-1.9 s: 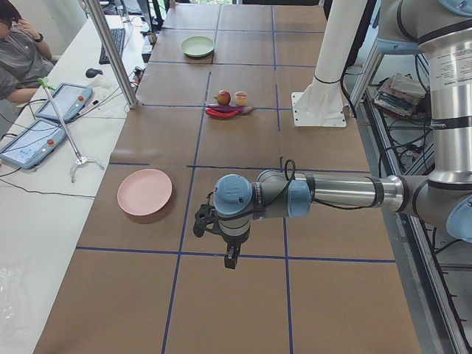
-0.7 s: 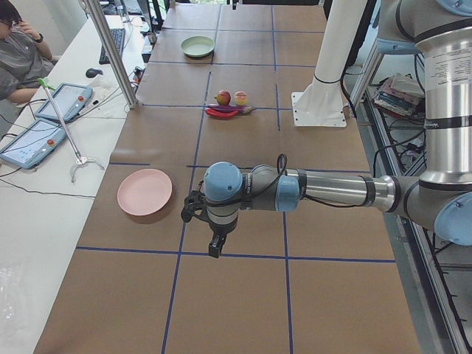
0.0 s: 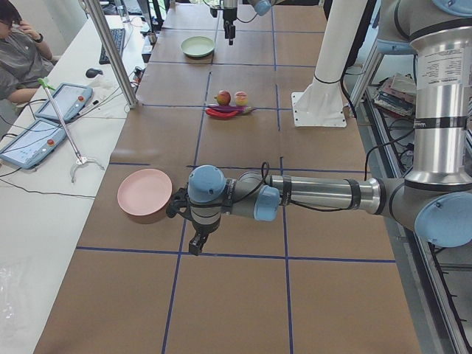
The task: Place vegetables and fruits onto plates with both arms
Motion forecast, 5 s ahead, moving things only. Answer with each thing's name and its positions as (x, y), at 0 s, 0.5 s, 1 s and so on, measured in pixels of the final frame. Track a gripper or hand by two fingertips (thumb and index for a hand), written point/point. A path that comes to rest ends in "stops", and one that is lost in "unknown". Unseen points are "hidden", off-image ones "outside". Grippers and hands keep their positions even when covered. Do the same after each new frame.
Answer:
yellow-pink peach: (240, 98) (240, 98) (240, 98) (240, 98) (238, 92) (235, 86) (232, 80) (201, 47) (199, 42) (203, 42) (207, 41)
robot's left gripper: (199, 250)/(212, 226) (198, 249)/(212, 225) (198, 248)/(212, 224) (198, 247)/(212, 224) (198, 247)/(212, 224) (199, 246)/(213, 223) (199, 246)/(213, 223) (195, 235)/(208, 212) (195, 231)/(207, 209) (195, 231)/(207, 209) (193, 221)/(206, 201)
robot's right gripper: (230, 45)/(226, 39) (238, 75)/(236, 66) (234, 97)/(234, 86) (236, 104)/(235, 92) (240, 106)/(238, 94) (240, 103)/(239, 92) (225, 79)/(224, 69) (200, 49)/(197, 41) (197, 44)/(195, 38) (205, 45)/(203, 39) (205, 40)/(203, 33)

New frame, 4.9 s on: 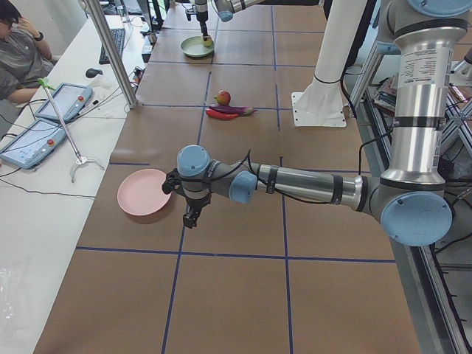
purple eggplant: (231, 110) (231, 110) (231, 110) (231, 110) (231, 110) (223, 113) (202, 121) (180, 130) (163, 149) (149, 176) (136, 202)
robot's left gripper: (194, 225)/(207, 204) (189, 183)/(199, 165) (205, 138)/(208, 122) (232, 118)/(231, 105) (241, 114)/(239, 103) (241, 114)/(240, 108) (235, 106)/(235, 102) (195, 124)/(194, 120) (158, 174)/(158, 170) (148, 198)/(149, 193) (141, 202)/(146, 184)
robot's right gripper: (206, 42)/(203, 34) (202, 30)/(200, 23) (207, 18)/(205, 12) (212, 16)/(210, 10) (212, 16)/(210, 10) (212, 16)/(210, 10) (212, 16)/(210, 10) (212, 16)/(210, 10) (212, 16)/(210, 10) (212, 16)/(210, 10) (211, 22)/(209, 16)

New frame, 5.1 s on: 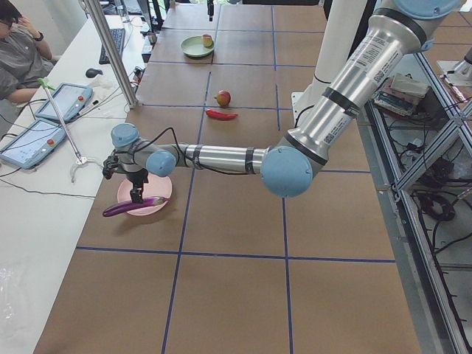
red-yellow pomegranate: (223, 97) (223, 97) (223, 97) (223, 97) (223, 97) (224, 98) (221, 94) (215, 85) (193, 50) (190, 46) (189, 45)
robot's left gripper: (142, 202)/(147, 183) (157, 196)/(162, 176) (161, 193)/(166, 173) (162, 190)/(167, 171) (163, 190)/(168, 171) (164, 190)/(169, 171) (164, 190)/(169, 171) (166, 190)/(171, 171) (169, 189)/(174, 170) (169, 188)/(175, 169) (171, 185)/(177, 167)
robot's right gripper: (211, 24)/(209, 18) (214, 43)/(214, 38) (219, 68)/(219, 61) (228, 91)/(229, 81) (225, 102)/(226, 91) (223, 104)/(223, 92) (223, 103)/(223, 94) (210, 88)/(210, 79) (193, 51)/(191, 44) (189, 47)/(186, 40) (191, 47)/(187, 39)

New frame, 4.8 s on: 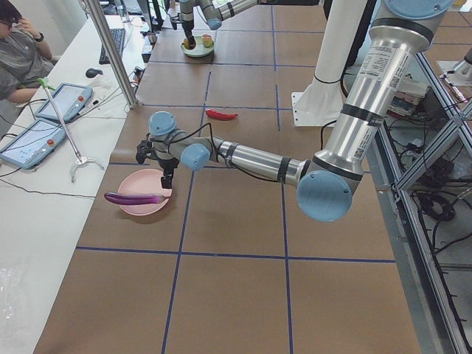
red chili pepper: (221, 115) (221, 115) (221, 115) (221, 115) (221, 115) (213, 117) (190, 124) (174, 144) (162, 170) (152, 190) (152, 190)
human hand: (14, 24)/(16, 18) (14, 25)/(16, 18) (14, 25)/(16, 19) (12, 25)/(14, 19) (9, 26)/(10, 19) (7, 26)/(7, 19) stops
robot's left gripper: (169, 187)/(175, 169) (178, 174)/(183, 157) (197, 145)/(200, 130) (214, 123)/(214, 110) (220, 121)/(220, 111) (219, 120)/(219, 116) (196, 125)/(196, 122) (157, 161)/(157, 158) (147, 184)/(148, 178) (144, 197)/(152, 181) (141, 222)/(154, 202)
robot's right gripper: (191, 49)/(188, 41) (190, 40)/(187, 32) (197, 21)/(193, 14) (210, 16)/(206, 9) (211, 15)/(207, 9) (211, 16)/(207, 9) (211, 16)/(207, 9) (211, 17)/(207, 10) (211, 18)/(207, 11) (213, 18)/(209, 11) (226, 7)/outside

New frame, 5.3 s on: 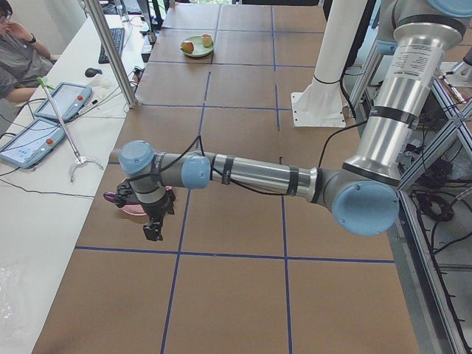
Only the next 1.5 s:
robot's left gripper: (163, 240)/(174, 216) (216, 259)/(221, 232) (225, 263)/(229, 236) (225, 263)/(229, 236)

